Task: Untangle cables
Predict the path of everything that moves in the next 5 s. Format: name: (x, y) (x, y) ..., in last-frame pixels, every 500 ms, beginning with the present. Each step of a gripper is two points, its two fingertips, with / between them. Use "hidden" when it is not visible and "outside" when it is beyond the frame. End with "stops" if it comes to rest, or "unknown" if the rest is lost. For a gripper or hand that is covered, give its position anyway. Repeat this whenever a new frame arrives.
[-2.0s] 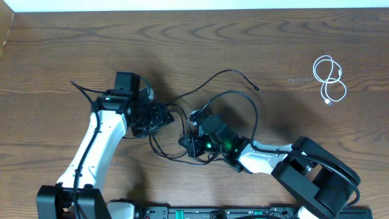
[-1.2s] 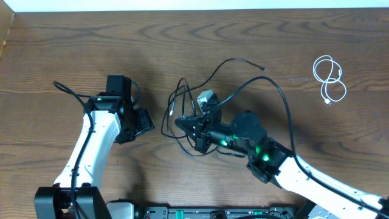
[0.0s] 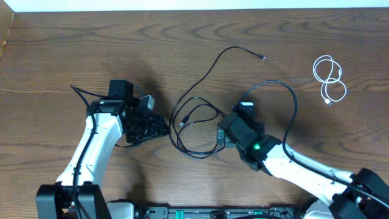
coiled black cable: (198, 128) (198, 128) (198, 128) (198, 128) (198, 128) (198, 128) (197, 128) (196, 128) (193, 128) (185, 130) (178, 132)
robot's left gripper: (154, 136)/(170, 132) (171, 137)/(187, 137) (183, 133)/(197, 136) (184, 128)/(198, 132) (184, 129)/(199, 133) (191, 130)/(204, 135) (201, 134)/(210, 139) (204, 135)/(205, 135) (203, 113)/(204, 114) (171, 125)/(172, 126) (164, 119)/(166, 120)

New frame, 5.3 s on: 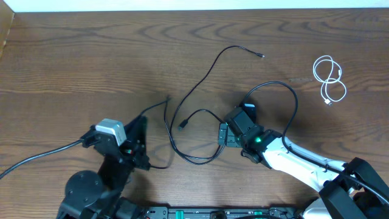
coiled black cable: (173, 133) (168, 131) (169, 130) (182, 130) (187, 129) (188, 128) (188, 128) (187, 128) stops
robot's left gripper: (143, 116)/(145, 117) (110, 129)/(111, 129) (128, 135)/(130, 134) (151, 140)/(160, 138) (158, 141)/(172, 138) (157, 132)/(171, 129) (162, 136)/(174, 132) (160, 138)/(168, 136) (157, 136)/(165, 133) (155, 137)/(163, 134) (153, 136)/(162, 134)

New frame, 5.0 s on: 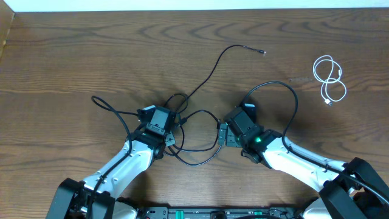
coiled black cable: (185, 127) (185, 126) (185, 125) (182, 124) (173, 121) (158, 116) (152, 115) (156, 121) (162, 134) (162, 137) (164, 139)
robot's left gripper: (154, 137)/(162, 134) (156, 132)/(167, 128) (157, 132)/(166, 129) (153, 132)/(158, 131) (150, 135)/(151, 134) (141, 120)/(141, 120) (134, 119)/(135, 119) (145, 122)/(146, 121) (149, 131)/(150, 131) (149, 134)/(150, 134) (151, 135)/(152, 135)
robot's right gripper: (221, 130)/(248, 133) (221, 130)/(248, 133) (221, 130)/(248, 133) (221, 130)/(248, 133) (221, 130)/(248, 133) (221, 130)/(248, 133) (221, 130)/(248, 133) (221, 130)/(248, 133) (221, 130)/(248, 133) (219, 134)/(243, 133) (194, 146)/(214, 132)

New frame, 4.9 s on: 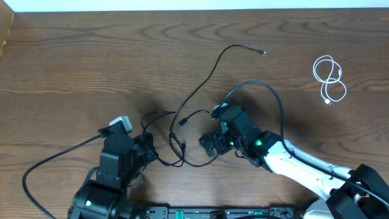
coiled black cable: (162, 139) (169, 142) (180, 139) (183, 138) (184, 140) (214, 123) (247, 104) (297, 109) (328, 115) (337, 114) (339, 114)
robot's left gripper: (150, 135)/(151, 135) (154, 138)/(155, 137) (175, 136)/(176, 135) (182, 137)/(183, 136) (176, 140)/(191, 126) (171, 130)/(186, 119) (168, 131)/(183, 121) (159, 128)/(176, 117) stops
robot's right gripper: (200, 140)/(223, 129) (187, 163)/(198, 140) (186, 174)/(190, 148) (181, 164)/(182, 159) (182, 154)/(182, 154) (198, 131)/(198, 131) (246, 96)/(246, 96) (310, 107)/(311, 107) (347, 112)/(347, 112) (331, 104)/(355, 123) (323, 91)/(349, 108)

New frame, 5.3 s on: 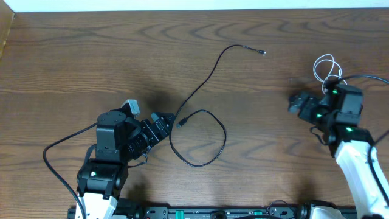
long black cable: (207, 109) (207, 109) (207, 109) (207, 109) (207, 109) (207, 109) (207, 109) (207, 109) (207, 109) (207, 109) (207, 117)
robot's right gripper: (290, 97)/(314, 108) (248, 116)/(270, 125) (226, 124)/(249, 129) (226, 124)/(249, 129) (226, 124)/(249, 128) (225, 123)/(247, 128) (239, 131)/(239, 131) (225, 74)/(226, 74) (198, 64)/(206, 62) (202, 71)/(210, 69) (207, 86)/(214, 84)

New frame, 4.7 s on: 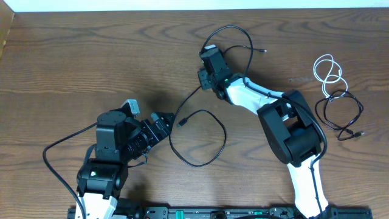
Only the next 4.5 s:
long black cable: (207, 109) (207, 121) (207, 129) (207, 131) (207, 131) (207, 131) (207, 131) (204, 134) (191, 141) (188, 139)
robot's right gripper: (205, 73)/(211, 72) (200, 95)/(207, 93) (171, 127)/(178, 125) (176, 115)/(181, 114) (211, 71)/(217, 70) (235, 59)/(241, 58) (257, 66)/(259, 66) (252, 83)/(253, 83) (229, 120)/(232, 119) (205, 153)/(215, 151)

